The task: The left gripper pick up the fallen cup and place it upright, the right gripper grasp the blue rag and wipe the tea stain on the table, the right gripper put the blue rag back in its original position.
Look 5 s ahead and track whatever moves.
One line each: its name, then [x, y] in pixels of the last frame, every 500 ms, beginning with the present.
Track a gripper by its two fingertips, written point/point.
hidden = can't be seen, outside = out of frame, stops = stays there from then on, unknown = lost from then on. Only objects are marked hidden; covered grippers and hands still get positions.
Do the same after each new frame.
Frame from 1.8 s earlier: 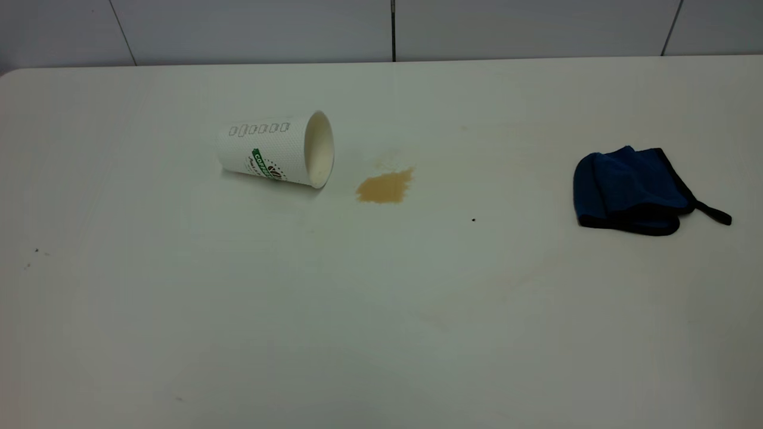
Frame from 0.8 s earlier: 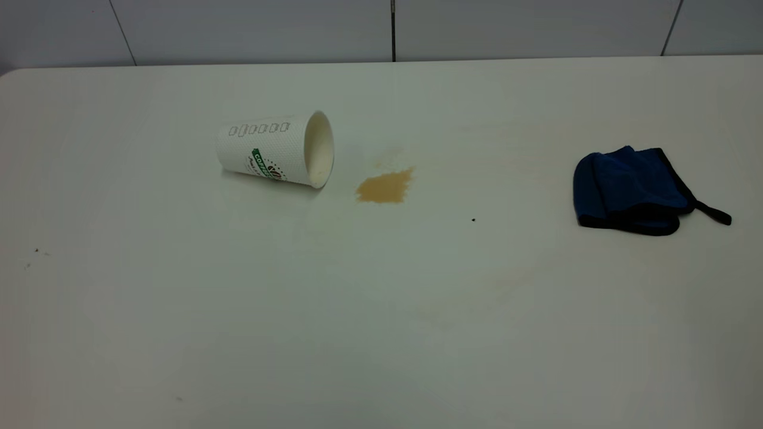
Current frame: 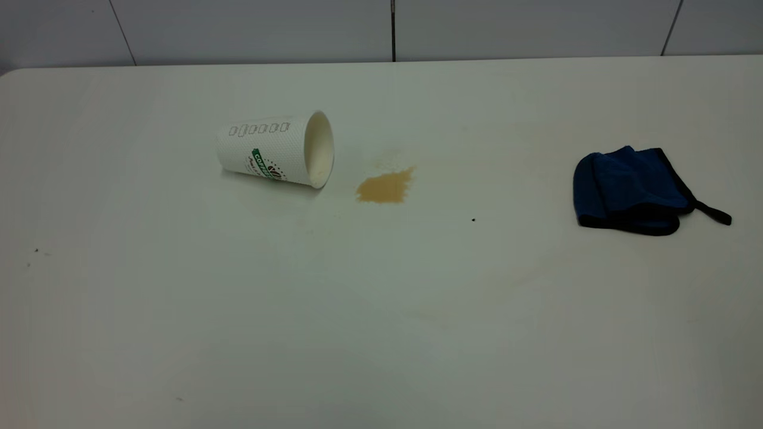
white paper cup: [277, 149] [277, 149] [277, 149] [277, 149] [277, 149] [277, 149] [275, 149] [269, 148] [265, 122] [261, 75] [278, 60]
robot's left gripper: outside outside outside outside [183, 10]/[243, 56] [251, 66]/[297, 107] [286, 96]/[327, 133] [284, 112]/[316, 148] [274, 99]/[284, 115] [269, 49]/[270, 50] [259, 30]/[260, 31]

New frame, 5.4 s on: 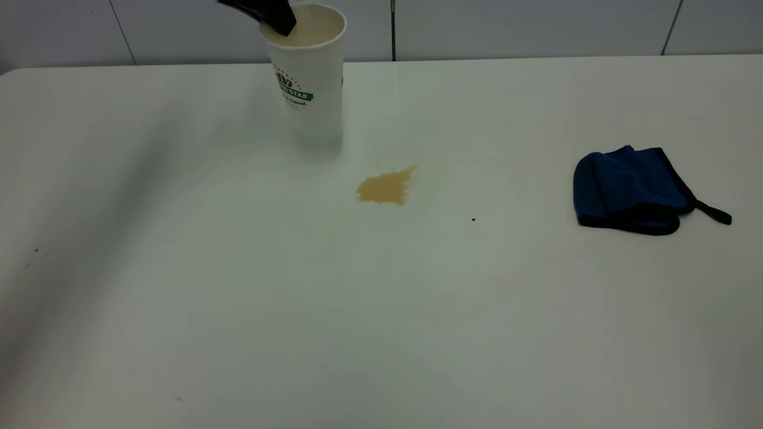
white paper cup: [306, 68] [302, 103] [294, 108] stops
robot's left gripper: [289, 27]/[290, 27] [285, 66]/[286, 66] [271, 73]/[278, 73] [244, 54]/[281, 57] outside outside outside outside outside outside outside

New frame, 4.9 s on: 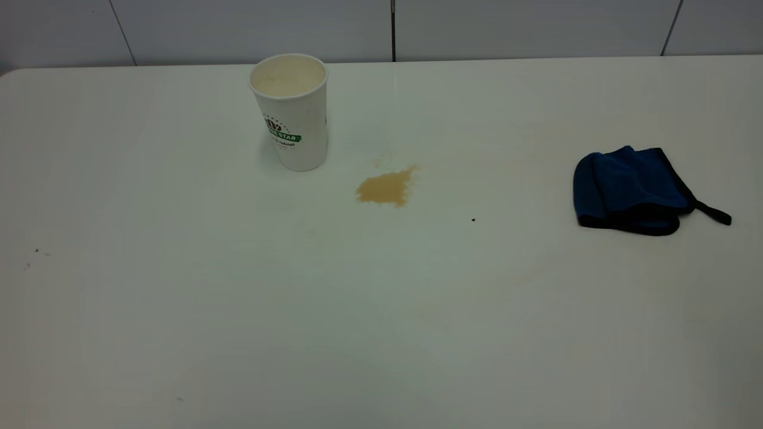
blue rag: [634, 192] [634, 192] [634, 192] [634, 192] [634, 192] [634, 192] [634, 192] [634, 192] [585, 202] [497, 219] [402, 239]
robot's right gripper: outside outside outside outside outside [729, 86]/outside [660, 153]/[717, 145] [634, 187]/[683, 180] [628, 195]/[648, 194] [537, 195]/[541, 194] [401, 231]/[405, 229]

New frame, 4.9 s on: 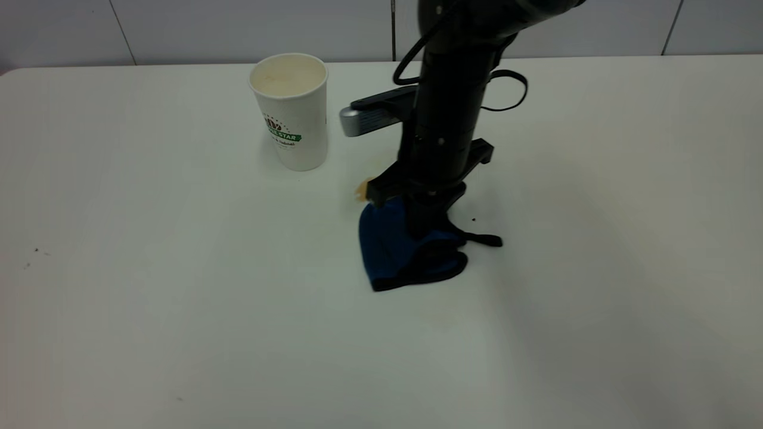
blue rag: [411, 243] [368, 216] [413, 186] [548, 160] [626, 163] [637, 164] stops
robot's right gripper: [420, 228]/[423, 227] [372, 196]/[376, 195] [410, 167]/[414, 166] [557, 144]/[560, 144] [645, 142]/[662, 141] [616, 75]/[676, 73] outside outside outside outside outside

